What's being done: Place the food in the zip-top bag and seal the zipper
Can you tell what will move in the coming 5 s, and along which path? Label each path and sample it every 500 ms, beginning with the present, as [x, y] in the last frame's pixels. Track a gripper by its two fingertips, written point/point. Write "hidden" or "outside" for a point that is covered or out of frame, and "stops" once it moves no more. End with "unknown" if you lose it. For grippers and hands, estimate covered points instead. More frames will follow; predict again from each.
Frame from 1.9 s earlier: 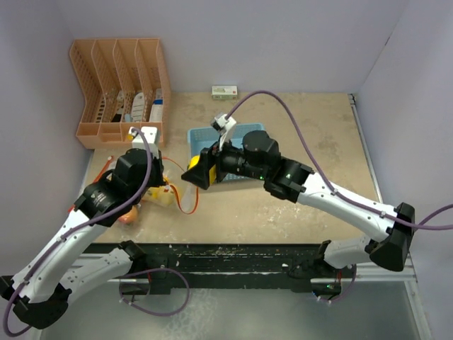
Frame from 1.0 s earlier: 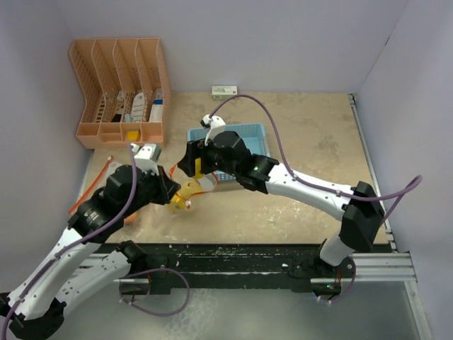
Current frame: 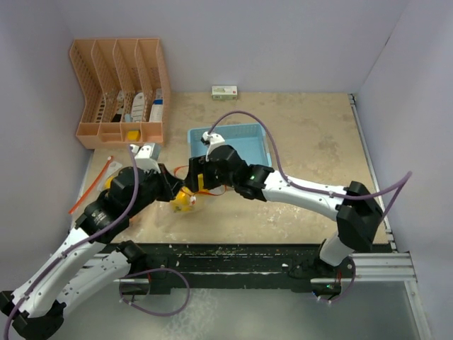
clear zip-top bag with orange zipper: [190, 195] [191, 196] [183, 195] [167, 191] [164, 191] [162, 194] [161, 194] [169, 193] [178, 193] [189, 196] [208, 196]
bright yellow pear-shaped fruit: [202, 182] [203, 188] [197, 193] [184, 189] [183, 189] [180, 193] [180, 191] [189, 182] [197, 176] [199, 181] [210, 183]
round yellow lemon: hidden hidden [205, 169] [205, 169] [205, 169] [205, 168] [218, 165] [214, 168] [207, 171] [210, 175] [227, 182]
yellow bell pepper: [181, 201] [180, 203] [171, 200] [153, 198] [152, 198] [149, 201] [149, 200] [157, 201] [167, 203] [175, 210] [195, 207]
pale tan pear: [193, 195] [189, 196] [180, 193] [165, 186] [164, 186] [161, 190] [161, 189] [174, 189] [187, 190] [192, 196] [211, 202]
robot's left gripper: [184, 181]/[184, 181] [183, 184]/[183, 184] [178, 188]/[178, 188] [156, 175]/[156, 175] [153, 176]/[153, 176] [151, 178]/[151, 178] [150, 178]/[150, 178] [165, 173]/[165, 173] [192, 171]/[192, 171] [207, 166]/[207, 166] [209, 173]/[209, 173]
robot's right gripper: [185, 182]/[204, 176] [181, 178]/[205, 172] [199, 160]/[223, 155] [203, 157]/[226, 154] [196, 167]/[212, 163] [199, 168]/[213, 165] [214, 162]/[223, 160] [215, 148]/[226, 145] [203, 167]/[212, 163] [203, 164]/[212, 160] [207, 173]/[217, 169]

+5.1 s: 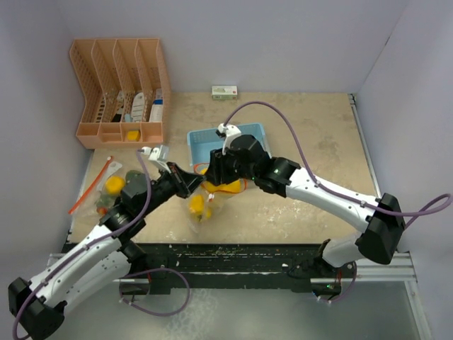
clear zip-top bag with orange zipper: [211, 196] [206, 198] [201, 199] [201, 193] [202, 186] [208, 186] [231, 196] [221, 181] [219, 171] stops
bright yellow pear-shaped fruit: [211, 183] [205, 187] [200, 190] [197, 187] [193, 184] [199, 192] [233, 204] [215, 189] [212, 179] stops
round yellow lemon: [229, 183] [225, 188] [221, 193] [217, 188] [213, 182] [215, 187] [230, 193] [215, 170] [213, 160] stops
yellow bell pepper: [198, 207] [193, 207] [189, 207] [195, 206] [202, 205] [203, 207] [248, 205] [236, 197] [233, 191] stops
pale tan pear: [213, 203] [208, 204] [203, 206] [204, 202] [206, 198] [211, 200] [245, 196] [242, 177] [239, 170] stops
robot's left gripper: [205, 175]/[205, 175] [192, 185]/[192, 185] [190, 186]/[190, 186] [188, 187]/[188, 187] [189, 181]/[189, 181] [201, 181]/[201, 181] [191, 198]/[200, 207] [199, 204]/[209, 216] [187, 189]/[202, 198] [188, 177]/[202, 184] [184, 166]/[198, 175]
robot's right gripper: [205, 177]/[214, 172] [200, 185]/[222, 175] [228, 197]/[241, 194] [230, 197]/[236, 195] [225, 178]/[225, 178] [225, 175]/[225, 175] [236, 172]/[236, 172] [230, 151]/[230, 151] [227, 142]/[227, 142] stops

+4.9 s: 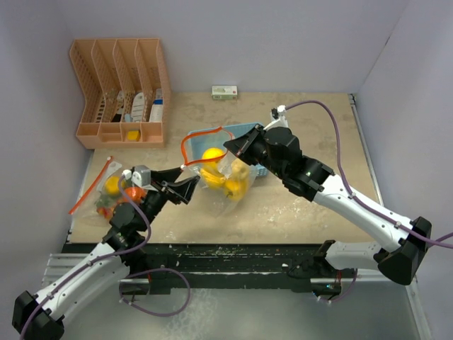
clear zip-top bag with orange zipper: [221, 171] [219, 170] [222, 184] [223, 198] [224, 204] [213, 212] [211, 213] [213, 214] [215, 215] [222, 213] [218, 212]
bright yellow pear-shaped fruit: [213, 177] [212, 176] [213, 189] [212, 201] [213, 206] [202, 210] [200, 211] [202, 209] [204, 207] stops
round yellow lemon: [214, 159] [212, 158] [220, 170] [224, 184] [228, 190] [219, 195] [217, 196] [222, 200] [228, 205] [237, 204] [236, 200]
yellow bell pepper: [235, 189] [233, 187] [229, 204] [223, 220] [217, 225] [205, 231] [202, 233] [200, 230] [196, 226] [202, 227] [202, 227]
pale tan pear: [239, 169] [238, 169] [238, 187] [237, 205] [236, 213] [224, 220] [222, 222] [220, 224] [217, 227] [225, 226] [224, 224]
robot's left gripper: [183, 167]/[198, 175] [196, 169]/[197, 170] [197, 171]/[197, 171] [201, 189]/[201, 189] [208, 195]/[208, 195] [203, 196]/[203, 196] [203, 197]/[203, 197] [203, 198]/[203, 198] [201, 196]/[201, 196] [187, 181]/[199, 207] [205, 178]/[212, 205]
robot's right gripper: [226, 143]/[226, 143] [225, 144]/[225, 144] [244, 159]/[244, 159] [238, 164]/[254, 160] [211, 185]/[213, 165] [209, 193]/[204, 177] [206, 195]/[202, 179] [202, 193]/[199, 181] [206, 191]/[206, 191] [211, 190]/[211, 190] [209, 187]/[209, 187]

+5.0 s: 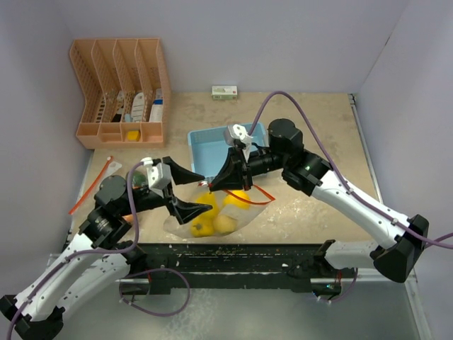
clear zip-top bag with orange zipper: [218, 212] [216, 212] [214, 211] [212, 210] [211, 211] [211, 211] [210, 210] [210, 210] [195, 211] [185, 212] [172, 211]
bright yellow pear-shaped fruit: [206, 205] [206, 207] [204, 206] [201, 205] [200, 206] [200, 206] [199, 206] [199, 205] [186, 207] [175, 209] [160, 207]
round yellow lemon: [236, 200] [236, 200] [235, 200] [232, 200] [232, 200] [232, 199] [232, 199] [231, 198] [218, 201] [209, 205] [196, 205]
yellow bell pepper: [202, 227] [200, 227] [199, 226] [195, 225] [195, 226] [194, 226] [194, 226] [194, 225] [178, 227] [168, 232] [152, 231]
pale tan pear: [224, 224] [223, 224] [221, 222] [219, 222] [218, 223] [218, 223] [217, 222] [217, 222] [202, 222] [192, 226] [178, 225]
robot's left gripper: [205, 178]/[212, 205] [213, 185]/[215, 197] [213, 190]/[213, 190] [213, 189]/[213, 189] [212, 190]/[212, 190] [212, 189]/[212, 189] [211, 188]/[211, 188] [210, 188]/[210, 188] [205, 187]/[205, 187] [195, 185]/[195, 185] [178, 180]/[178, 180]
robot's right gripper: [209, 187]/[209, 187] [208, 185]/[208, 185] [208, 185]/[208, 185] [211, 190]/[209, 176] [205, 180]/[203, 166] [204, 186]/[200, 173] [202, 185]/[200, 175] [200, 180]/[199, 178] [200, 181]/[200, 181] [202, 187]/[202, 186] [209, 193]/[209, 193]

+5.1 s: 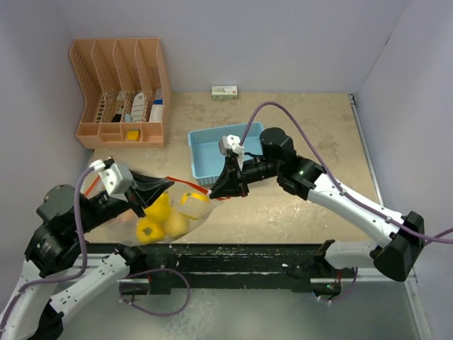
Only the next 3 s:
clear zip-top bag with orange zipper: [170, 210] [163, 212] [159, 209] [168, 180] [162, 165] [159, 159] [157, 156]
bright yellow pear-shaped fruit: [157, 206] [151, 207] [148, 205] [159, 180] [157, 168] [154, 164] [153, 162]
round yellow lemon: [195, 205] [189, 201] [185, 194] [185, 161] [168, 145] [166, 148] [164, 150]
yellow bell pepper: [150, 231] [148, 234] [148, 234] [165, 205] [167, 185] [166, 181] [166, 178]
pale tan pear: [176, 225] [173, 224] [172, 219] [181, 188] [171, 168] [169, 166] [168, 165]
robot's left gripper: [173, 179]/[173, 179] [160, 175]/[160, 175] [157, 173]/[157, 173] [166, 137]/[166, 137] [149, 131]/[178, 134] [151, 140]/[179, 145] [157, 153]/[183, 161]
robot's right gripper: [210, 194]/[210, 194] [214, 191]/[214, 191] [217, 193]/[221, 180] [219, 169]/[237, 153] [223, 169]/[243, 156] [224, 166]/[245, 156] [226, 163]/[249, 155]

